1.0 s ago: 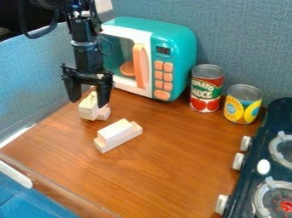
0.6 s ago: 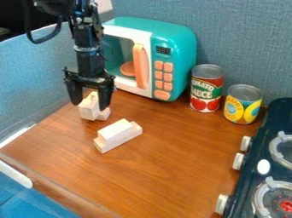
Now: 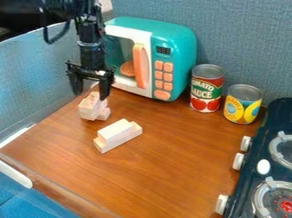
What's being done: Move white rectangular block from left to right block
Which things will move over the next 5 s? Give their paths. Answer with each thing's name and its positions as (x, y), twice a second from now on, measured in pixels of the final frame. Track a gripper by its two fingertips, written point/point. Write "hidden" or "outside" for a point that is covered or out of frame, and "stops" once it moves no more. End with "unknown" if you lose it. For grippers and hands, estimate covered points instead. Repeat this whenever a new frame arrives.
pale wooden block with logo: (90, 102) (88, 102) (85, 97) (83, 92) (90, 101) (102, 114) (106, 118) (110, 122) (113, 123) (114, 124) (115, 125)
black robot gripper: (78, 94)/(103, 99) (74, 98)/(99, 103) (75, 94)/(97, 98) (77, 89)/(95, 93) (89, 96)/(102, 102) (102, 108)/(114, 116) (105, 112)/(118, 121) (109, 117)/(122, 126) (111, 118)/(123, 127) (112, 119)/(124, 128) (107, 113)/(123, 123)

